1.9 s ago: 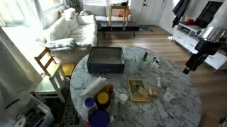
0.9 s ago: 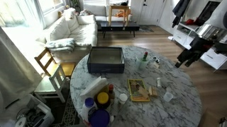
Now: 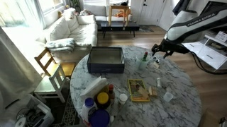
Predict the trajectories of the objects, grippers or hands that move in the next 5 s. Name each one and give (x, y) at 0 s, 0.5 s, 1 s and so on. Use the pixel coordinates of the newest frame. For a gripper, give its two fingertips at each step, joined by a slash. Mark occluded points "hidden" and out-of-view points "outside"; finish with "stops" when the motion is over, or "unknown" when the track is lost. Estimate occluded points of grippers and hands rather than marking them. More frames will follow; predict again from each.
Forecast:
green bottle with red cap: (143, 61) (143, 61) (143, 61) (142, 62) (141, 65) (139, 69) (140, 74) (139, 76) (139, 78) (139, 80) (138, 80)
large translucent plastic cup: (142, 62) (142, 62) (142, 62) (141, 63) (139, 65) (137, 67) (138, 73) (137, 76) (137, 77) stops
gripper: (164, 58)/(153, 56) (156, 61)/(150, 59) (155, 62)/(146, 58) (150, 65)/(145, 63) (146, 67)/(145, 67) (145, 68)/(144, 68) (148, 72)/(147, 72) (145, 74)/(144, 74) (145, 76)/(145, 76) (148, 74)/(141, 73) (150, 71)/(139, 69)

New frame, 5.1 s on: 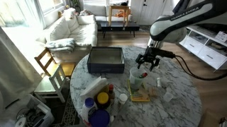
green bottle with red cap: (138, 80) (138, 80) (138, 80) (138, 80) (138, 80) (138, 79) (142, 73) (148, 66) (154, 59) (156, 61) (153, 68)
gripper: (150, 71)/(139, 69) (150, 74)/(140, 72) (149, 75)/(139, 74) (146, 76)/(140, 75) (144, 76)/(141, 75) (144, 74)/(140, 74) (150, 67)/(146, 66) (156, 59)/(152, 58) (164, 49)/(159, 48) (165, 54)/(161, 53) (159, 63)/(155, 61)

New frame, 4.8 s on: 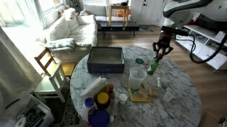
green bottle with red cap: (154, 66) (151, 71) (149, 72) stops
gripper: (161, 59)/(157, 58) (157, 66)/(154, 65) (156, 67)/(151, 65) (159, 63)/(148, 60) (154, 55)/(141, 52) (142, 60)/(128, 58) (140, 65)/(126, 64) (131, 76)/(118, 77) (123, 93)/(110, 101) (120, 91)/(107, 99) (107, 97)/(93, 108)

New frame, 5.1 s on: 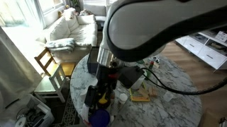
gripper: (107, 99)/(93, 111) (108, 104)/(95, 118) (108, 105)/(95, 118) (109, 109)/(96, 123) (109, 115)/outside (112, 114)/outside (113, 114)/outside (113, 115)/outside (111, 116)/outside (111, 115)/outside (112, 112)/(97, 126)

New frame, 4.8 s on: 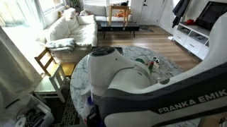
gripper: (111, 113)/(97, 126) (112, 112)/(97, 125) (113, 109)/(98, 122) (112, 111)/(97, 123) (109, 111)/(94, 124) (110, 110)/(96, 125) (109, 110)/(93, 124) (109, 110)/(93, 123) (109, 109)/(93, 122) (113, 107)/(97, 119) (112, 103)/(97, 115)

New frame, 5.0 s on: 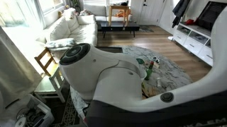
gripper: (112, 103)/(97, 115) (115, 102)/(99, 113) (112, 103)/(95, 114) (107, 113)/(89, 126) (111, 112)/(95, 126) (112, 111)/(96, 126) (116, 113)/outside (118, 115)/outside (115, 114)/outside (115, 112)/(101, 126) (114, 112)/(100, 126)

